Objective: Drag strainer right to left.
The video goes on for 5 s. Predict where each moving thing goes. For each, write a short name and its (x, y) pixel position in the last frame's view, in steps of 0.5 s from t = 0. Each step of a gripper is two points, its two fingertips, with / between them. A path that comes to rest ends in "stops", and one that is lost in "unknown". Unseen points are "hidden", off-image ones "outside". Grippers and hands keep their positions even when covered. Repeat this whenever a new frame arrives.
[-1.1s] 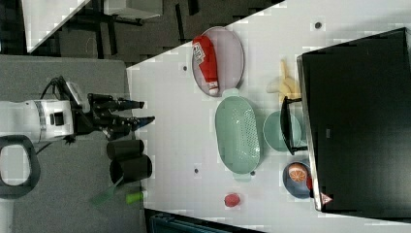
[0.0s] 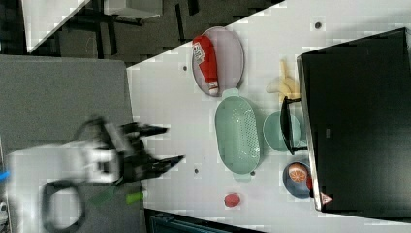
green oval strainer: (238, 135) (238, 135) (238, 135) (236, 135) (226, 138) (216, 140) (205, 142) (196, 137) (187, 133) (180, 133) (175, 137)
black two-finger gripper: (169, 129)/(185, 156) (193, 127)/(205, 153) (218, 124)/(225, 150) (238, 122)/(241, 147) (225, 126)/(228, 150) (213, 130)/(215, 153) (200, 133)/(202, 155) (192, 128)/(195, 149) (184, 123)/(187, 143) (179, 122)/(181, 143) (175, 128)/(175, 148)

